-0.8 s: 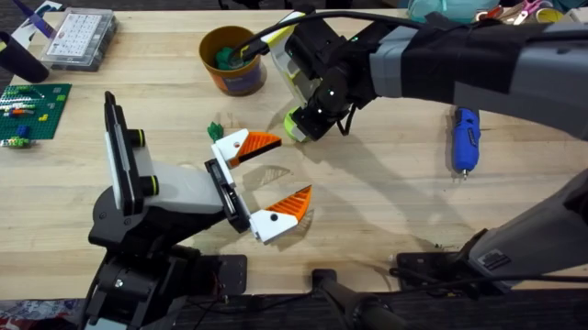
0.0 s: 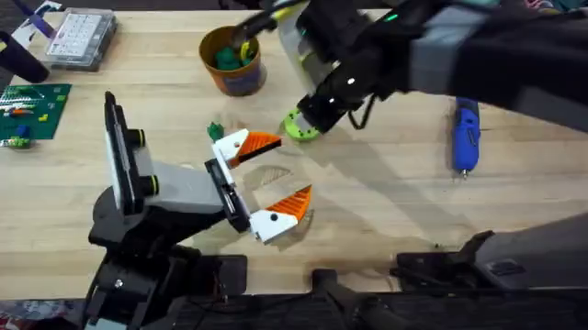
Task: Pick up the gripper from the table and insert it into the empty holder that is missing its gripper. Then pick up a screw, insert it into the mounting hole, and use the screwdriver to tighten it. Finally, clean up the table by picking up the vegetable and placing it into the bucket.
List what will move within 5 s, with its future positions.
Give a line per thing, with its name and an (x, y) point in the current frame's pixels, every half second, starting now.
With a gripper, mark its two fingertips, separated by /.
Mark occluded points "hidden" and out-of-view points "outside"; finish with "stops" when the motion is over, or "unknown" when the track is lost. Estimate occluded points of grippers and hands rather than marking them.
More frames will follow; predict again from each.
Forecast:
robot's right gripper: (305, 121)/(309, 117) (338, 124)/(342, 120) (342, 150)/(368, 125) (307, 140)/(338, 112) (304, 137)/(327, 117) (310, 129)/(323, 118) (308, 133)/(321, 123) (314, 128)/(314, 128) (317, 130)/(317, 130) (316, 116)/(316, 116) (324, 93)/(324, 93)

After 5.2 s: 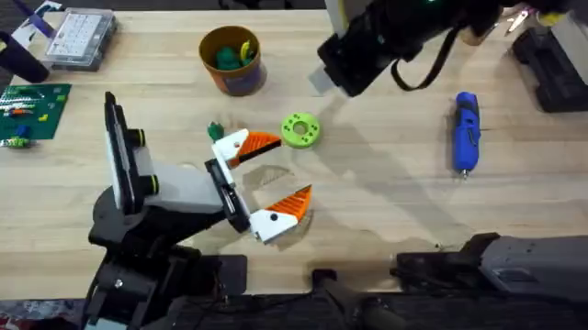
robot's right gripper: (319, 81)/(319, 81) (278, 102)/(278, 102) (251, 130)/(251, 130) (234, 135)/(234, 135) (234, 135)/(234, 135) (235, 135)/(235, 135) (236, 138)/(236, 138) (239, 140)/(239, 140) (236, 138)/(236, 138) (236, 138)/(236, 138) (239, 144)/(239, 144)

